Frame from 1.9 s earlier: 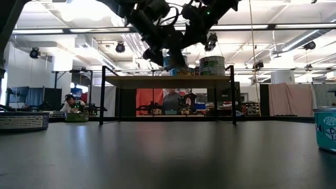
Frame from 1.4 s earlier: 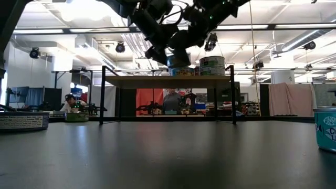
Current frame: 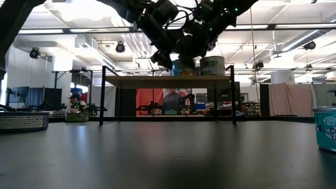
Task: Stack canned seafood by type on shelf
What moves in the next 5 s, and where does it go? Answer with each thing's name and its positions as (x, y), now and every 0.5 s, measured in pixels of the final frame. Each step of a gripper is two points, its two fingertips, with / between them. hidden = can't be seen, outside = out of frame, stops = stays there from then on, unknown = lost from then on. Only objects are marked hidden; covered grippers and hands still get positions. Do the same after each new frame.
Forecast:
left gripper: (188, 67)/(173, 70) (188, 67)/(173, 69) (187, 66)/(171, 68) (186, 66)/(169, 67) (186, 66)/(170, 68) (186, 67)/(172, 70) (177, 57)/(167, 62) (172, 17)/(164, 25) (112, 43)/(106, 49) (48, 89)/(45, 90) (24, 103)/(22, 102)
right gripper: (194, 68)/(184, 66) (193, 67)/(184, 64) (189, 63)/(183, 61) (186, 58)/(183, 57) (186, 57)/(184, 56) (188, 59)/(187, 58) (188, 59)/(187, 58) (184, 58)/(182, 57) outside outside outside

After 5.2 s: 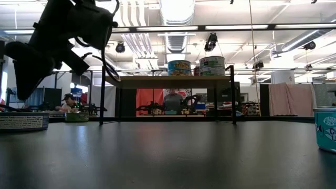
dark blue albacore tuna can: (23, 122) (23, 122) (155, 120) (182, 119) (182, 119) (182, 119) (193, 110) (218, 107) (231, 106) (228, 107) (215, 107)
left gripper: (23, 100)/(22, 99) (13, 114)/(12, 112) (105, 76)/(103, 76) (102, 72)/(100, 72) (81, 73)/(79, 74) (75, 81)/(72, 82) (96, 95)/(87, 97) (135, 96)/(129, 101) (143, 100)/(134, 109) (130, 103)/(121, 113) (102, 106)/(92, 113)
right gripper: outside outside (199, 8)/(197, 6) (193, 36)/(190, 34) (185, 70)/(182, 68) (183, 99)/(180, 97) (171, 70)/(168, 68) (219, 51)/(217, 50) (254, 66)/(251, 65) (253, 93)/(250, 91) (214, 93)/(231, 95)

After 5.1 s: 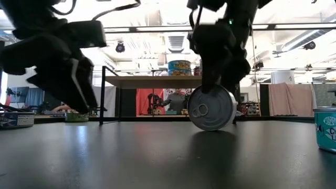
dark blue albacore tuna can: (212, 107) (207, 107) (197, 106) (190, 115) (184, 122) (181, 122) (175, 122) (172, 122) (177, 122) (185, 123) (194, 124)
left gripper: (97, 107)/(86, 113) (85, 110)/(72, 114) (96, 89)/(93, 91) (97, 88)/(94, 91) (104, 90)/(101, 93) (141, 102)/(138, 104) (165, 107)/(159, 110) (174, 106)/(161, 109) (185, 110)/(165, 111) (201, 110)/(172, 113) (176, 104)/(158, 106)
right gripper: (205, 93)/(227, 95) (214, 110)/(230, 105) (210, 104)/(228, 103) (206, 105)/(221, 111) (205, 108)/(218, 117) (216, 115)/(227, 115) (232, 114)/(239, 110) (257, 102)/(256, 102) (283, 93)/(273, 95) (306, 88)/(289, 91) (284, 90)/(274, 89)

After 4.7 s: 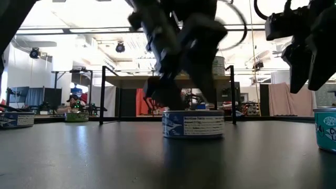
dark blue albacore tuna can: (193, 124) (195, 124) (195, 124) (188, 114) (190, 124) (190, 124) (190, 124) (206, 124) (207, 124) (216, 124) (218, 124)
left gripper: (212, 103)/(181, 112) (151, 104)/(143, 101) (148, 127)/(128, 131) (156, 129)/(128, 136) (135, 120)/(114, 131) (149, 119)/(131, 130) (158, 129)/(142, 137) (181, 129)/(174, 137) (188, 129)/(182, 138) (206, 121)/(198, 132) (215, 121)/(209, 131)
right gripper: (312, 91)/(294, 93) (265, 89)/(261, 87) (232, 127)/(228, 124) (220, 108)/(240, 99) (244, 78)/(260, 78) (264, 83)/(276, 85) (282, 88)/(273, 86) (259, 118)/(271, 111) (269, 131)/(269, 129) (256, 131)/(259, 128) (253, 131)/(253, 129)

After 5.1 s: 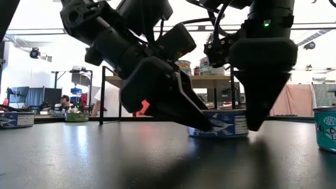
dark blue albacore tuna can: (218, 124) (219, 113) (219, 103) (220, 92) (186, 78) (153, 64) (139, 64) (141, 69) stops
left gripper: (216, 121)/(211, 131) (220, 110)/(218, 116) (223, 99)/(225, 101) (227, 88)/(232, 86) (193, 74)/(195, 75) (159, 60)/(159, 63) (145, 59)/(144, 62) (144, 64)/(145, 67) (144, 64)/(145, 68) (143, 65)/(143, 68) (143, 66)/(142, 69)
right gripper: (253, 131)/(252, 129) (258, 115)/(252, 114) (262, 99)/(252, 100) (267, 82)/(253, 85) (220, 63)/(210, 63) (173, 43)/(167, 42) (148, 48)/(145, 46) (143, 61)/(141, 60) (146, 64)/(144, 63) (147, 66)/(145, 65) (144, 65)/(141, 63)

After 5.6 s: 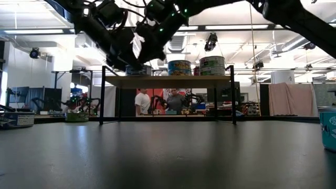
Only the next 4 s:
dark blue albacore tuna can: (139, 70) (138, 71) (142, 71) (144, 72) (148, 75) (151, 77) stops
left gripper: (143, 66)/(142, 69) (142, 67)/(141, 70) (137, 70)/(130, 74) (133, 57)/(124, 62) (130, 42)/(119, 48) (128, 36)/(117, 43) (128, 41)/(117, 46) (127, 44)/(115, 48) (127, 44)/(115, 48)
right gripper: (140, 64)/(138, 62) (136, 65)/(134, 63) (140, 67)/(138, 66) (142, 68)/(139, 67) (146, 72)/(144, 71) (150, 67)/(148, 66) (163, 58)/(161, 57) (181, 61)/(179, 60) (182, 61)/(180, 60)

